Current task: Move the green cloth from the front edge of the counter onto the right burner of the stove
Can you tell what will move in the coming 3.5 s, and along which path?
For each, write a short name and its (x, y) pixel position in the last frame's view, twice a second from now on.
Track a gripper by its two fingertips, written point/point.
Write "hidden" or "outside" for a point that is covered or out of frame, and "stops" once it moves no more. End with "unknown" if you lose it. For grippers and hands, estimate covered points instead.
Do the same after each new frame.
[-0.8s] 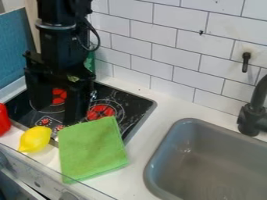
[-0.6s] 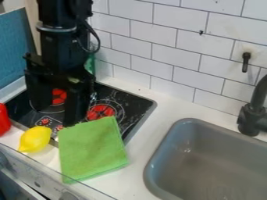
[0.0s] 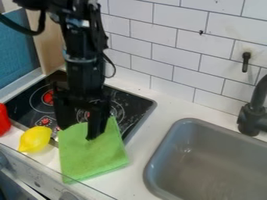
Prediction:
green cloth: (92, 149) (94, 146) (102, 128) (111, 114) (113, 109) (111, 111) stops
black robot gripper: (64, 129)/(91, 139) (79, 140)/(104, 146) (95, 123)/(120, 129) (107, 109)/(131, 116) (105, 99)/(129, 107) (88, 94)/(111, 101) (76, 90)/(100, 98) (68, 87)/(93, 97)

